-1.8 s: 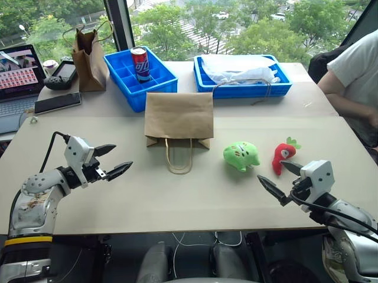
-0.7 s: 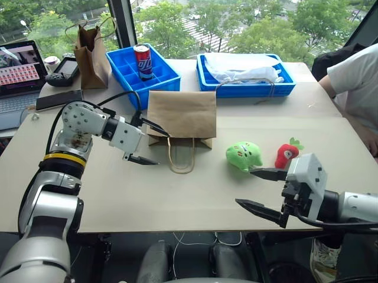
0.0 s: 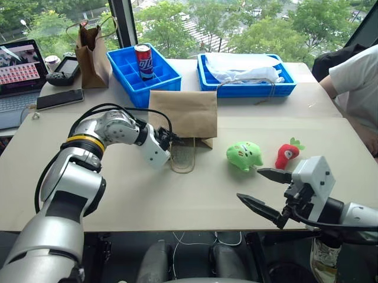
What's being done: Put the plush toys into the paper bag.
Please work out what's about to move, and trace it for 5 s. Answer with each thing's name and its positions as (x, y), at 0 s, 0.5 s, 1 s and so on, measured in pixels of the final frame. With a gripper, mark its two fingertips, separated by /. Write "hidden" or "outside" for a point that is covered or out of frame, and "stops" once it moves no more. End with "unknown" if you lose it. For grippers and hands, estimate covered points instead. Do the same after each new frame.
brown paper bag: (180, 120) (184, 118) (189, 135) (185, 139) (182, 141) (179, 138) (173, 134) (176, 129) stops
green plush toy: (242, 156) (242, 156) (242, 156) (242, 156) (242, 156) (242, 156) (242, 156) (242, 156) (242, 156) (230, 152) (210, 146)
left gripper: (184, 142)/(172, 158) (190, 139)/(189, 140) (214, 130)/(213, 133) (207, 144)/(207, 146) (206, 149)/(205, 151) (201, 128)/(200, 131) (182, 97)/(182, 99) (183, 95)/(182, 97) (189, 102)/(188, 104) (192, 105)/(192, 107) (196, 108)/(195, 110)
right gripper: (256, 170)/(236, 194) (231, 176)/(212, 193) (207, 165)/(205, 166) (210, 158)/(208, 160) (204, 157)/(202, 159) (193, 162)/(191, 164) (194, 163)/(191, 165) (195, 157)/(192, 159) (233, 140)/(218, 148) (244, 130)/(223, 143) (219, 129)/(203, 142)

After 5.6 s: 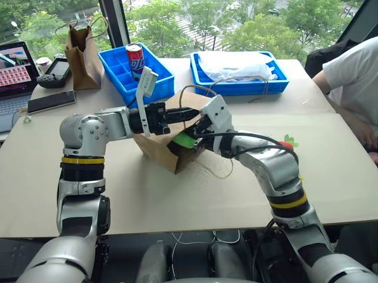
brown paper bag: (177, 131) (174, 133) (175, 133) (175, 133) (174, 133) (176, 133) (174, 131) (174, 132) (175, 130) (186, 132) (188, 134)
red chili plush toy: (284, 154) (284, 154) (284, 154) (280, 152) (274, 122) (198, 137) (187, 142) (183, 146) (184, 144) hidden hidden
left gripper: (200, 111)/(199, 113) (198, 109)/(198, 111) (200, 109)/(199, 111) (203, 110)/(202, 112) (201, 110)/(201, 111) (204, 108)/(203, 110) (201, 105)/(201, 108) (202, 105)/(201, 107) (199, 105)/(199, 106) (195, 85)/(194, 87) (185, 80)/(187, 84)
right gripper: (190, 128)/(179, 142) (196, 124)/(182, 135) (256, 125)/(235, 131) (279, 154)/(268, 157) (275, 139)/(272, 140) (209, 144)/(206, 148) (200, 136)/(185, 147) (215, 146)/(202, 167) (218, 153)/(213, 160) (223, 112)/(221, 115) (225, 92)/(219, 103)

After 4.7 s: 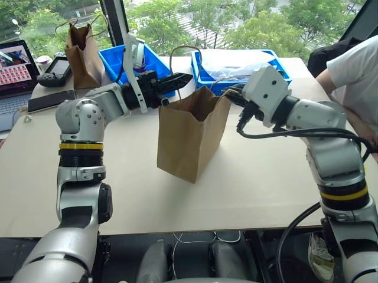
brown paper bag: (192, 134) (186, 135) (182, 138) (182, 138) (184, 138) (187, 137) (189, 136) (187, 135) (192, 138) (198, 150) (205, 163)
left gripper: (193, 75)/(192, 77) (178, 83)/(182, 90) (158, 97)/(165, 110) (128, 135)/(125, 157) (155, 141)/(155, 165) (174, 136)/(176, 160) (181, 132)/(185, 156) (173, 136)/(177, 153) (180, 144)/(181, 146) (180, 148)/(181, 150) (180, 152)/(180, 155)
right gripper: (226, 91)/(224, 94) (225, 90)/(215, 109) (227, 94)/(212, 126) (234, 141)/(230, 154) (208, 144)/(206, 147) (185, 140)/(183, 143) (172, 137)/(170, 139) (176, 135)/(175, 137) (185, 137)/(183, 139) (222, 157)/(220, 159) (258, 178)/(257, 180)

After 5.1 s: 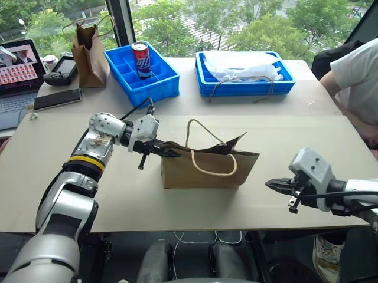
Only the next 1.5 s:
brown paper bag: (206, 165) (204, 161) (202, 157) (201, 154)
left gripper: (180, 153)/(180, 156) (155, 146)/(161, 153) (127, 136)/(139, 149) (114, 140)/(131, 155)
right gripper: (266, 182)/(265, 184) (271, 170)/(270, 172) (274, 156)/(273, 157) (276, 150)/(275, 152)

